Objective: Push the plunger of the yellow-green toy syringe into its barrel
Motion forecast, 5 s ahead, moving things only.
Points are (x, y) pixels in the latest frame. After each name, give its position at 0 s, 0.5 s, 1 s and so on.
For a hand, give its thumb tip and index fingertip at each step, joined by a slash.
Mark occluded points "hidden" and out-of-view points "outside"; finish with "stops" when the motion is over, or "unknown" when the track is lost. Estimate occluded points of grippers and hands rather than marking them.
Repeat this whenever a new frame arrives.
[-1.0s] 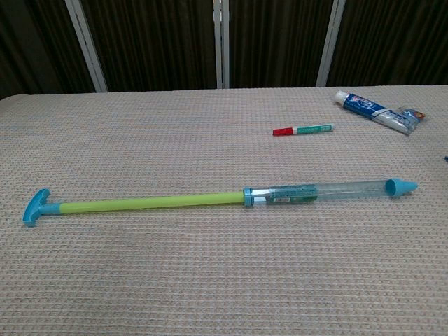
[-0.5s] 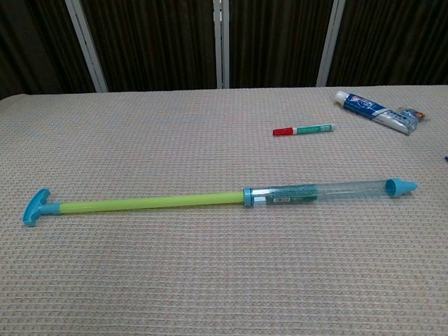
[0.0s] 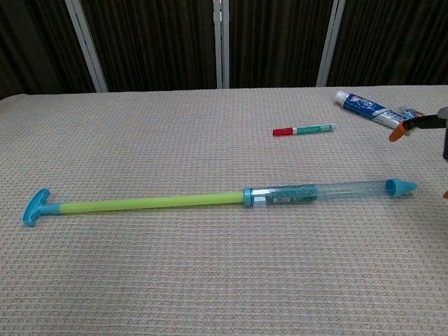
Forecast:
yellow-green toy syringe: (221, 198) (221, 198) (221, 198) (221, 200) (230, 198) (230, 198) (230, 198) (229, 200) (230, 195) (231, 188) (231, 187)
left robot hand: outside outside outside outside (0, 181)/(16, 134) (52, 201)/(66, 183) (54, 211)/(65, 196) (57, 217)/(66, 204) (60, 209)/(69, 197) (79, 199)/(86, 187) (102, 197)/(108, 186)
right robot hand: (444, 196)/(391, 140) (375, 203)/(349, 176) (375, 198)/(357, 178) (370, 197)/(360, 185) (378, 196)/(368, 183) (378, 195)/(368, 181) (379, 196)/(369, 182) (378, 197)/(368, 184) (379, 196)/(369, 182) (366, 192)/(357, 179) (347, 192)/(339, 179)

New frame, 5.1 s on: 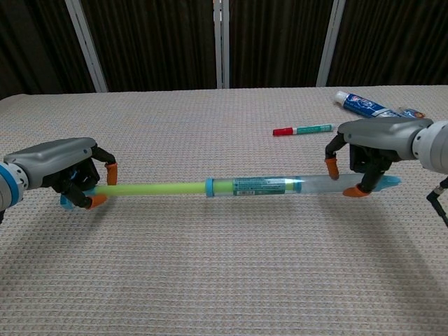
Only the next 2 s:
yellow-green toy syringe: (231, 187) (231, 188) (234, 190) (237, 193) (239, 198)
left robot hand: (106, 197)/(112, 186) (127, 196)/(133, 185) (143, 199)/(148, 187) (147, 202)/(155, 186) (120, 193)/(137, 146)
right robot hand: (344, 192)/(335, 179) (325, 197)/(318, 182) (314, 199)/(307, 184) (316, 202)/(305, 184) (344, 195)/(313, 148)

